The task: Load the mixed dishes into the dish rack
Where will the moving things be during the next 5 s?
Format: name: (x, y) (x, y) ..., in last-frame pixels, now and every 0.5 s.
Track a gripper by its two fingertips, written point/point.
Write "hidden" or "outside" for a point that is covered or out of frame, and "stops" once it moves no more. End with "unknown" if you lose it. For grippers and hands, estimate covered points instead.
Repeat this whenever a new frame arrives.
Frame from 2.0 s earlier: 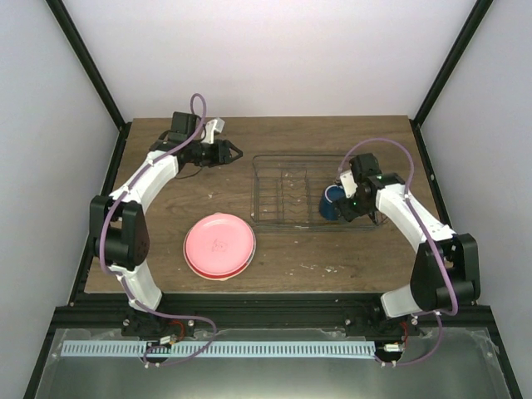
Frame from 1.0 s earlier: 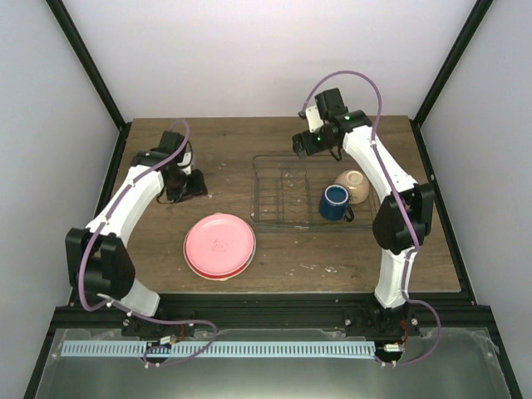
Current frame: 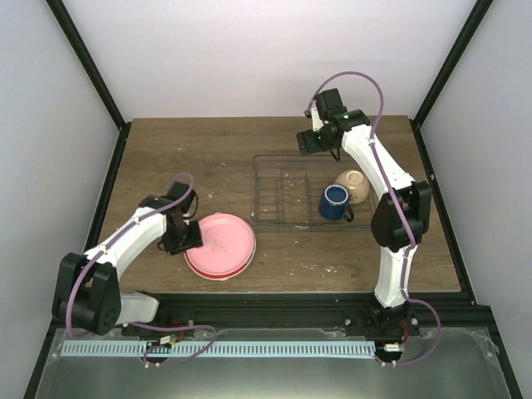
pink plate: (219, 244) (225, 242) (227, 241) (226, 242) (230, 230) (238, 205) (247, 191) (250, 183) (253, 178) (258, 172) (280, 164)
robot's left gripper: (186, 250)/(200, 246) (194, 248)/(199, 246) (196, 247)/(196, 247) (193, 244)/(193, 244) (196, 237)/(196, 237) (207, 201)/(207, 201) (215, 192)/(215, 192) (219, 183)/(219, 183) (221, 180)/(221, 180) (207, 173)/(231, 170) (199, 155)/(224, 151)
robot's right gripper: (300, 148)/(326, 142) (304, 148)/(330, 142) (305, 150)/(332, 143) (298, 151)/(324, 145) (293, 148)/(317, 146) (281, 165)/(297, 165) (271, 168)/(281, 167) (265, 169)/(269, 168) (271, 168)/(272, 168) (275, 155)/(276, 154) (300, 148)/(302, 145)

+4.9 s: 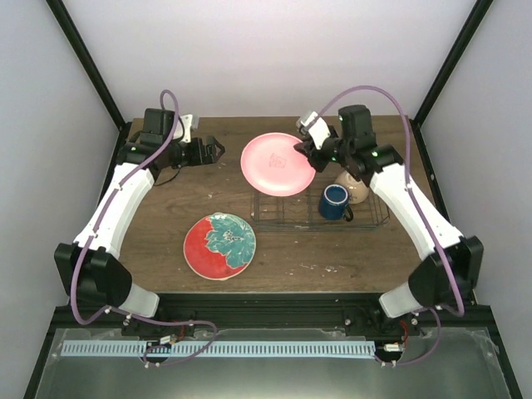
pink plate: (278, 165) (292, 159) (299, 159) (298, 163) (298, 168) stops
robot's left gripper: (198, 154)/(224, 150) (202, 158)/(226, 153) (202, 160)/(227, 155) (201, 159)/(226, 154) (201, 159)/(227, 154) (201, 160)/(226, 155) (185, 185)/(213, 176) (176, 231)/(206, 221) (180, 261)/(205, 244) (187, 265)/(203, 250) (194, 263)/(201, 257)
robot's right gripper: (295, 147)/(297, 145) (315, 148)/(317, 145) (314, 145)/(316, 142) (311, 150)/(312, 147) (310, 155)/(312, 151) (303, 165)/(309, 149) (305, 132)/(324, 111) (301, 137)/(324, 127) (298, 143)/(320, 134) (292, 147)/(312, 137) (288, 152)/(308, 141)

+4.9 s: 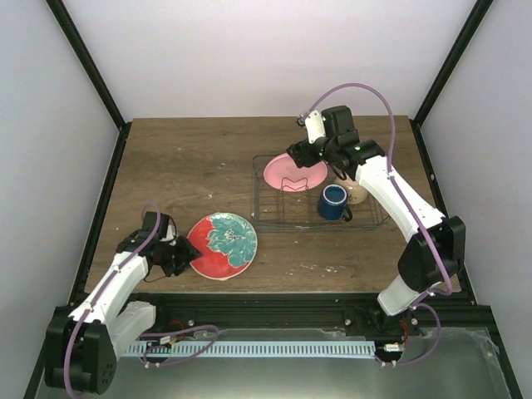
pink plate: (295, 171) (297, 170) (298, 170) (298, 170) (298, 170) (298, 170) (298, 170) (298, 170) (291, 165) (284, 166) (286, 168)
blue mug: (333, 203) (335, 201) (335, 201) (335, 201) (335, 201) (335, 201) (335, 201) (335, 201) (326, 198) stops
beige bowl: (352, 186) (352, 185) (352, 185) (352, 185) (352, 185) hidden (352, 185) (352, 185) (345, 185) stops
wire dish rack: (319, 192) (321, 190) (321, 190) (321, 190) (321, 190) (321, 190) (321, 190) (321, 190) (311, 186) stops
robot's left gripper: (193, 263)/(201, 255) (199, 257)/(200, 256) (198, 260)/(199, 259) (197, 261)/(197, 261) (195, 263)/(196, 262) (198, 261)/(198, 261) (199, 260)/(200, 260) (202, 254)/(203, 254) (202, 254)/(203, 254) (202, 257)/(202, 256) (202, 260)/(202, 260)
robot's right gripper: (288, 151)/(308, 141) (283, 155)/(303, 144) (280, 157)/(299, 146) (277, 161)/(296, 150) (268, 171)/(284, 160) (268, 216)/(284, 211) (273, 243)/(289, 245) (269, 243)/(283, 250) (254, 236)/(265, 242) (251, 244)/(263, 247) (263, 250)/(281, 253)

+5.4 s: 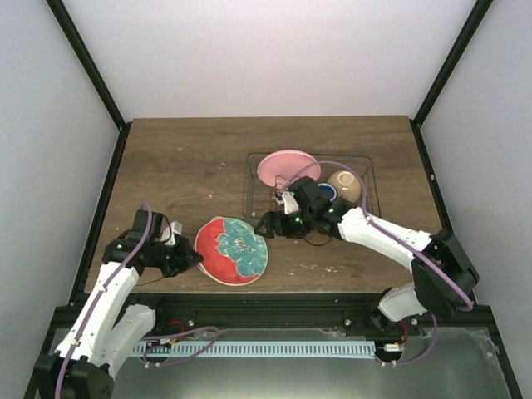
red and teal floral plate: (231, 251) (227, 253) (221, 249) (214, 240) (204, 224) (196, 209) (199, 199) (208, 189) (214, 186) (217, 186) (219, 185)
robot's left gripper: (202, 260)/(202, 260) (199, 265)/(199, 265) (194, 262)/(194, 262) (188, 251)/(188, 251) (177, 236)/(177, 236) (173, 223)/(173, 223) (175, 215)/(175, 214) (183, 204)/(183, 204) (188, 204)/(188, 203) (193, 204)/(193, 203) (194, 205)/(194, 205)
robot's right gripper: (255, 232)/(275, 233) (259, 235)/(281, 235) (258, 234)/(280, 233) (260, 232)/(282, 231) (262, 230)/(283, 229) (262, 225)/(284, 224) (265, 234)/(287, 230) (253, 219)/(273, 216) (241, 196)/(257, 196) (236, 191)/(247, 193) (236, 196)/(239, 197)

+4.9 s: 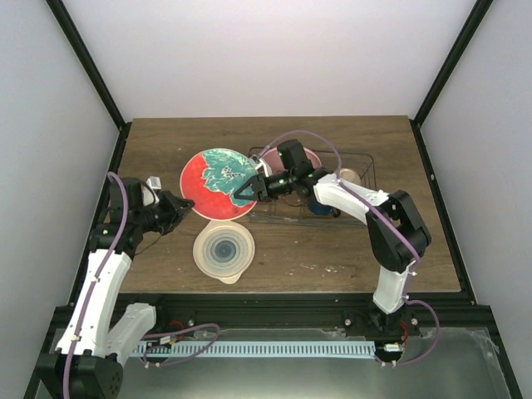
red and teal floral plate: (219, 185) (222, 183) (229, 177) (245, 167) (276, 159) (285, 176) (287, 180) stops
blue mug: (322, 198) (322, 198) (322, 198) (322, 198) (322, 198) (322, 198) (325, 199) (328, 201) (332, 202) stops
robot's left gripper: (194, 204)/(194, 203) (194, 206)/(197, 202) (192, 206)/(206, 191) (187, 191)/(203, 177) (176, 178)/(198, 163) (178, 178)/(200, 163) (179, 178)/(201, 163) (182, 173)/(203, 158) (184, 175)/(205, 160) (180, 192)/(203, 176) (182, 215)/(208, 202)
robot's right gripper: (235, 197)/(239, 198) (236, 189)/(238, 189) (254, 184)/(257, 184) (264, 169)/(267, 167) (296, 156)/(299, 153) (306, 170)/(307, 166) (307, 166)/(308, 161) (304, 172)/(305, 167) (305, 173)/(306, 169) (301, 175)/(305, 165) (298, 170)/(305, 157)

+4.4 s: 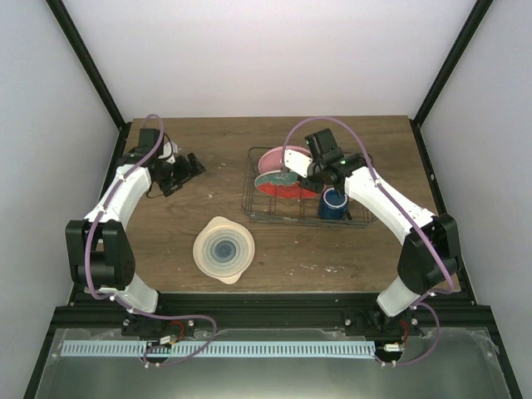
beige plate with blue rings: (224, 250) (224, 250) (224, 250) (224, 250) (224, 250) (230, 245) (231, 245) (222, 241) (215, 236) (212, 227) (214, 213)
robot's left gripper: (182, 185)/(204, 170) (181, 204)/(206, 190) (174, 246)/(202, 235) (177, 259)/(206, 249) (188, 257)/(204, 252) (203, 253)/(203, 253) (204, 254)/(204, 253) (194, 249)/(195, 249) (185, 251)/(185, 251) (182, 245)/(182, 245) (185, 229)/(186, 228)
robot's right gripper: (303, 176)/(305, 169) (299, 173)/(305, 161) (290, 161)/(297, 152) (280, 160)/(285, 155) (281, 159)/(287, 154) (282, 163)/(288, 158) (282, 161)/(287, 156) (280, 163)/(285, 158) (269, 171)/(276, 164) (267, 174)/(278, 164) (260, 165)/(275, 151)

